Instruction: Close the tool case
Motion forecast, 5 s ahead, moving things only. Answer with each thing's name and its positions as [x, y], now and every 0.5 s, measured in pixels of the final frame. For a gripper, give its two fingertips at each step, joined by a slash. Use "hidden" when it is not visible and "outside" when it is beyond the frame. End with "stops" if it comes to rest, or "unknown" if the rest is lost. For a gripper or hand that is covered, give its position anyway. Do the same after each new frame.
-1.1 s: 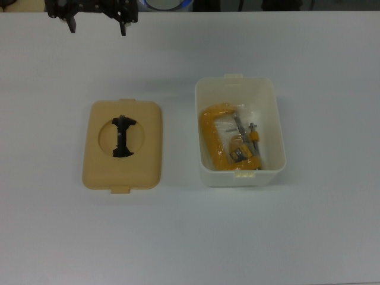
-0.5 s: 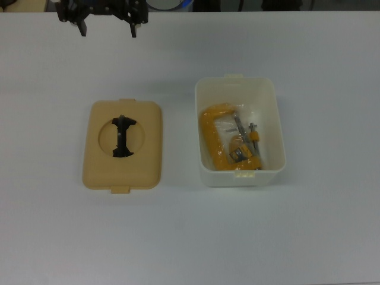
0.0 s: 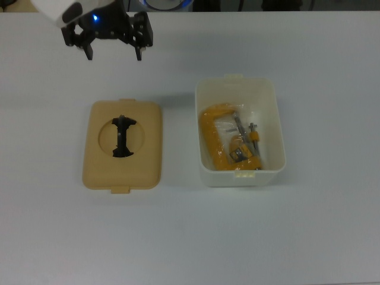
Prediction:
tan tool case lid with black handle: [122, 145] [122, 145] [122, 145] [122, 145] [123, 145] [123, 145] [116, 144] [111, 128] [128, 115] [165, 110] [210, 109]
gripper: [93, 57]/[138, 57] [107, 91]/[148, 92] [111, 111]/[150, 113] [111, 125]/[148, 127] [112, 133]/[142, 135] [120, 135]/[130, 136] [115, 133]/[119, 134] [107, 114]/[111, 114] [115, 100]/[119, 101] [167, 94]/[172, 95] [210, 93]/[215, 93]

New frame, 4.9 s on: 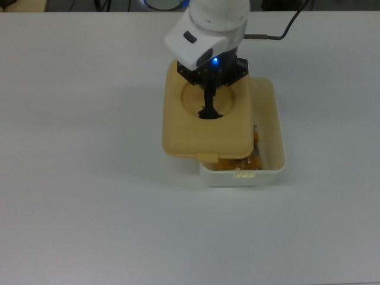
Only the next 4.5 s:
tan tool case lid with black handle: [208, 109] [224, 109] [232, 113] [234, 115] [233, 116] [234, 120] stops
gripper: [206, 93]/[211, 93] [225, 94]/[229, 94] [233, 99]/[238, 99] [237, 100]/[242, 100] [236, 101]/[241, 101] [237, 105]/[241, 106] [229, 109]/[252, 112] [221, 103]/[262, 108] [204, 79]/[246, 81] [160, 61]/[204, 63]

